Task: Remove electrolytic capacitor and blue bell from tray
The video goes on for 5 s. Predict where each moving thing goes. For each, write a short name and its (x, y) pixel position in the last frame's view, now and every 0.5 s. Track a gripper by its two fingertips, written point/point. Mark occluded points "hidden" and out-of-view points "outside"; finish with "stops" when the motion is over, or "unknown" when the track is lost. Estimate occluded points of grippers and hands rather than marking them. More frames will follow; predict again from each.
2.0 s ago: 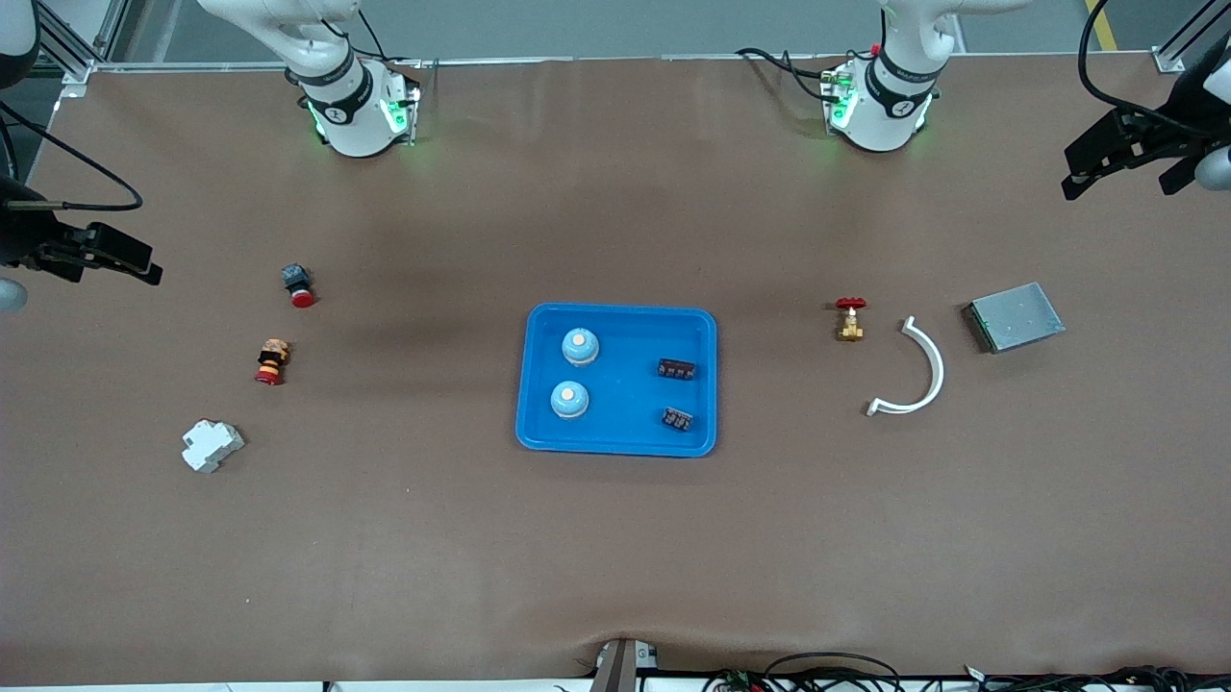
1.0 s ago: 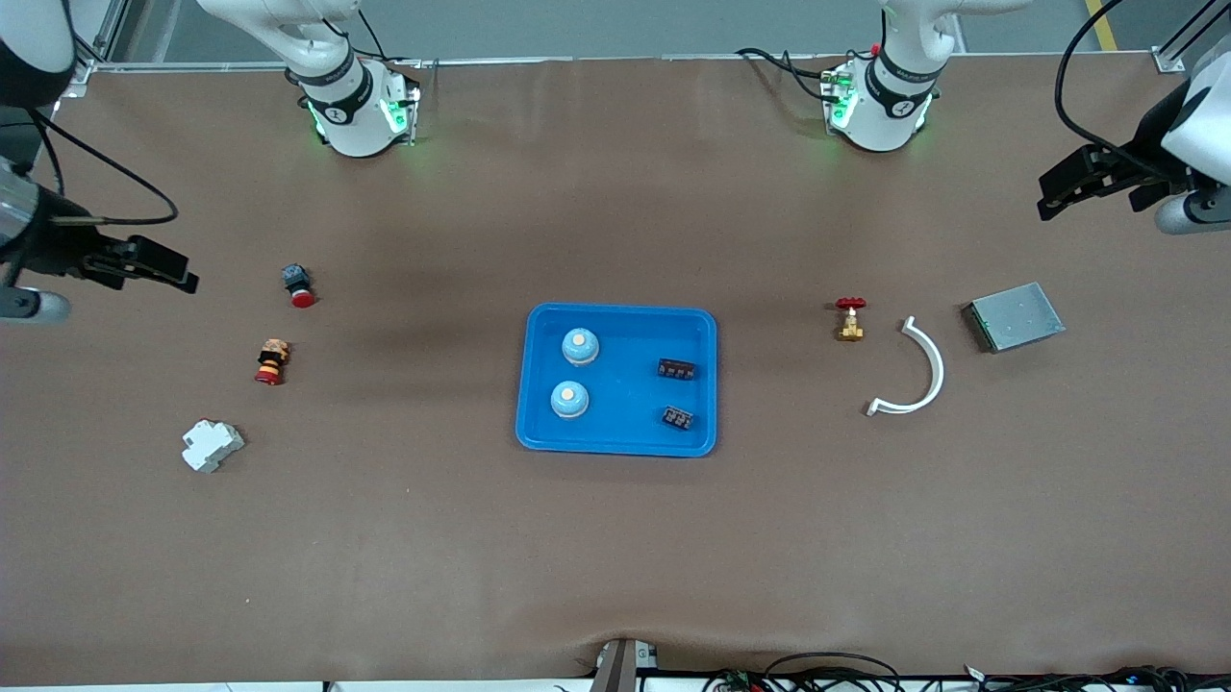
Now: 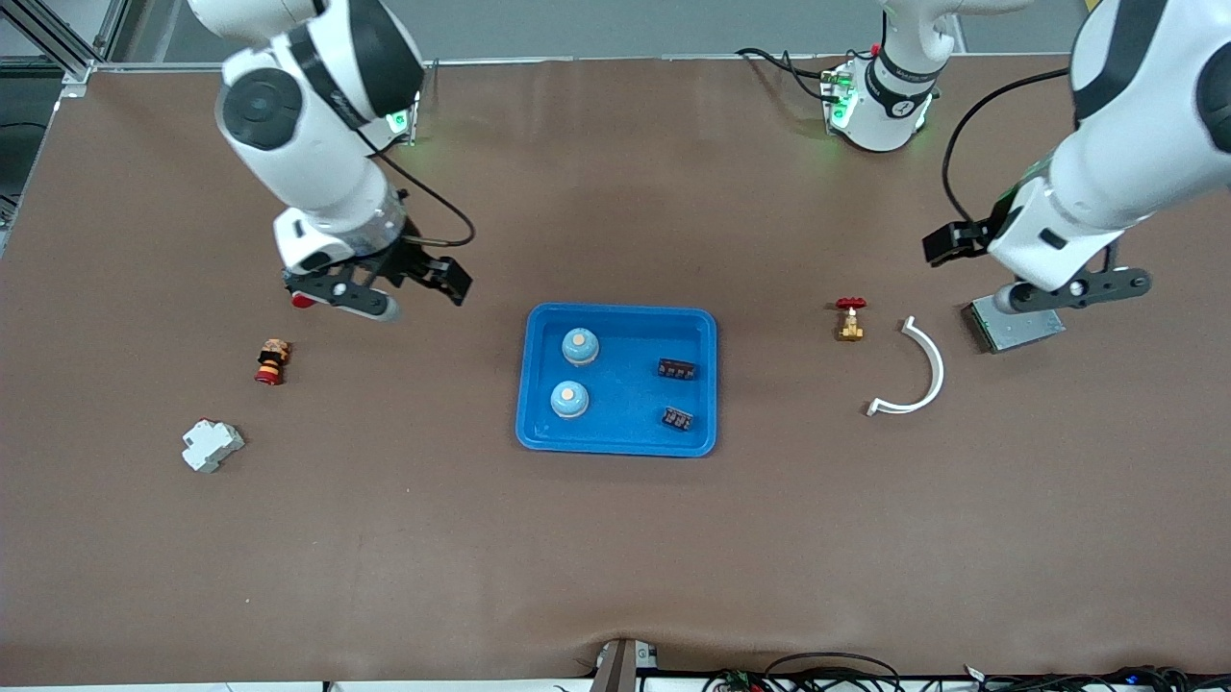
robot's left gripper: (933, 261)/(1005, 251) (825, 298)/(885, 275) (766, 324)/(812, 290) (721, 353)/(752, 311) (700, 369)/(721, 325) (678, 388)/(687, 339) (671, 393)/(678, 345) (666, 392)/(673, 345) (668, 378)/(671, 362) (671, 392)/(674, 375) (735, 416)/(739, 397)
robot's right gripper: (405, 283)/(460, 299) (484, 304)/(534, 323) (525, 317)/(572, 338) (539, 335)/(583, 356) (552, 335)/(595, 356) (558, 335)/(600, 355) (569, 344)/(598, 357) (552, 343)/(583, 357) (485, 363)/(520, 372) (387, 351)/(424, 353) (334, 357)/(369, 354)

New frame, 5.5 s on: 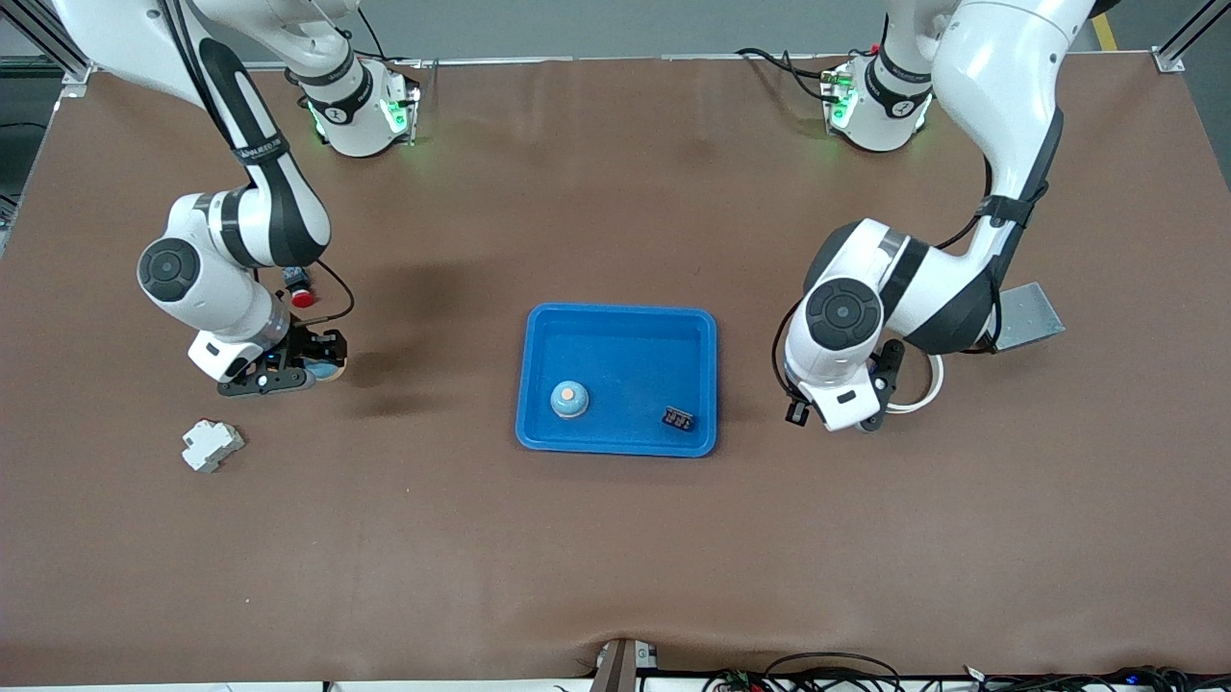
robot's left gripper: (800, 401)/(806, 383) (869, 383)/(875, 366) (915, 370)/(921, 354) (895, 373)/(904, 355) (880, 398)/(897, 350) (824, 425)/(834, 370) (753, 443)/(759, 388) (686, 436)/(689, 384) (671, 432)/(674, 388) (670, 427)/(673, 393) (670, 424)/(671, 407)
robot's right gripper: (305, 367)/(339, 362) (309, 374)/(341, 369) (315, 379)/(347, 374) (310, 381)/(351, 375) (308, 381)/(359, 376) (406, 365)/(458, 372) (469, 376)/(519, 388) (517, 383)/(565, 399) (536, 379)/(582, 395) (546, 385)/(592, 402) (553, 394)/(591, 408)

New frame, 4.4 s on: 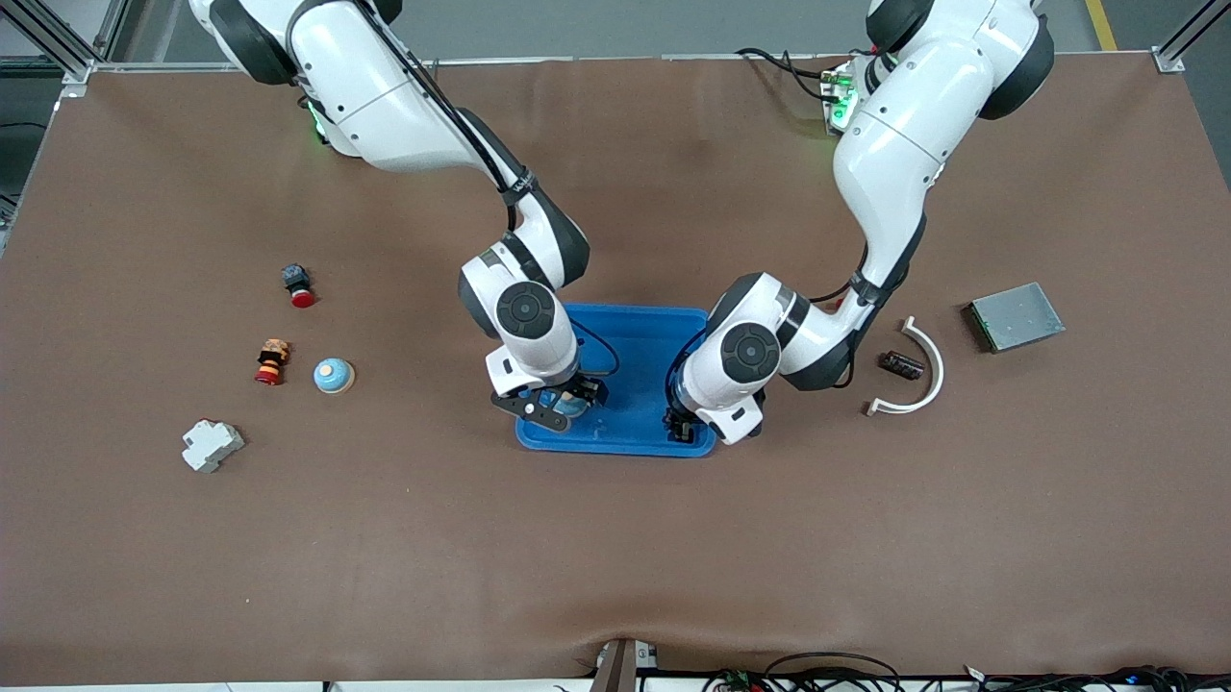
blue bell: (569, 398) (569, 398) (569, 398) hidden (398, 423) (354, 426) (314, 432) stops
black electrolytic capacitor: (677, 417) (677, 417) hidden hidden hidden hidden (977, 421) (972, 422) (963, 424) stops
robot's left gripper: (669, 428)/(673, 391) (671, 422)/(672, 405) (688, 422)/(690, 403) (832, 397)/(841, 376) (1017, 399)/(1030, 381) (1016, 404)/(1028, 388) (980, 422)/(991, 408) (963, 423)/(974, 409) (962, 439)/(987, 407) (1015, 456)/(1053, 415) (1069, 420)/(1123, 383)
robot's right gripper: (546, 382)/(591, 400) (550, 391)/(594, 408) (557, 396)/(588, 408) (524, 384)/(558, 396) (421, 416)/(458, 420) (325, 426)/(361, 422) (292, 439)/(328, 431) (303, 440)/(337, 432) stops

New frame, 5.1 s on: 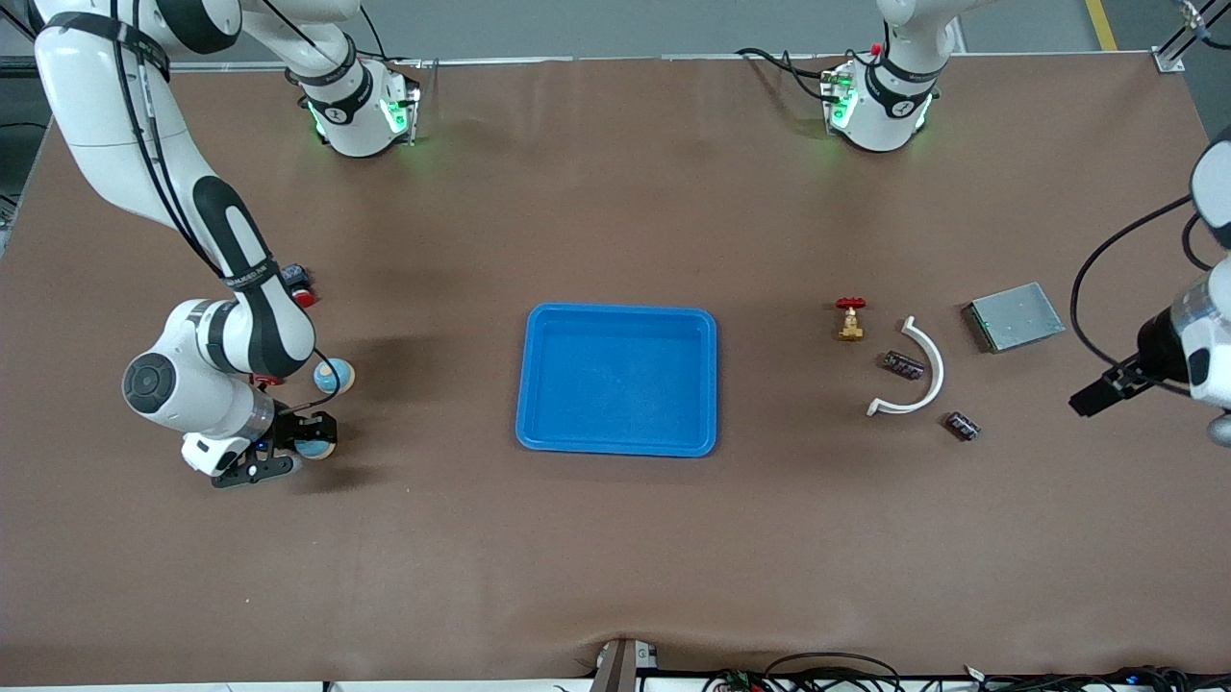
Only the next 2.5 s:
robot's left gripper: (1080, 407)/(1139, 372) (1097, 331)/(1172, 305) (1131, 266)/(1216, 250) (1116, 226)/(1203, 213) (1094, 225)/(1181, 215) (1095, 226)/(1181, 215)
robot's right gripper: (300, 446)/(333, 438) (292, 449)/(339, 437) (274, 442)/(323, 429) (233, 409)/(287, 396) (186, 356)/(247, 350) (162, 328)/(230, 326)

